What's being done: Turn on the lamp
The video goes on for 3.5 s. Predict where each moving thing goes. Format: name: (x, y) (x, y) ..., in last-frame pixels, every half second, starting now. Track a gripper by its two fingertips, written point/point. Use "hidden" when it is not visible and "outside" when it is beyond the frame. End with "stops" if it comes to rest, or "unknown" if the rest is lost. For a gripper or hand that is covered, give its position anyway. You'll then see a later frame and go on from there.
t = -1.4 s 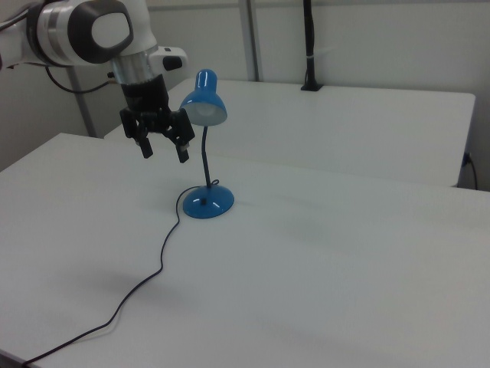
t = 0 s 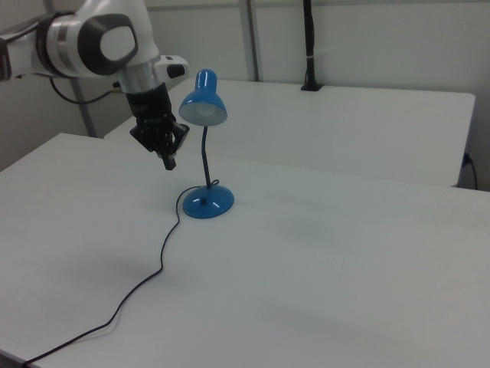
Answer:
gripper: (173, 168)/(173, 167) (187, 182)/(186, 182) (196, 189)/(196, 189) (201, 193)/(200, 193) (204, 198)/(204, 198) (208, 196)/(207, 196) (208, 196)/(208, 196) (205, 192)/(205, 192)

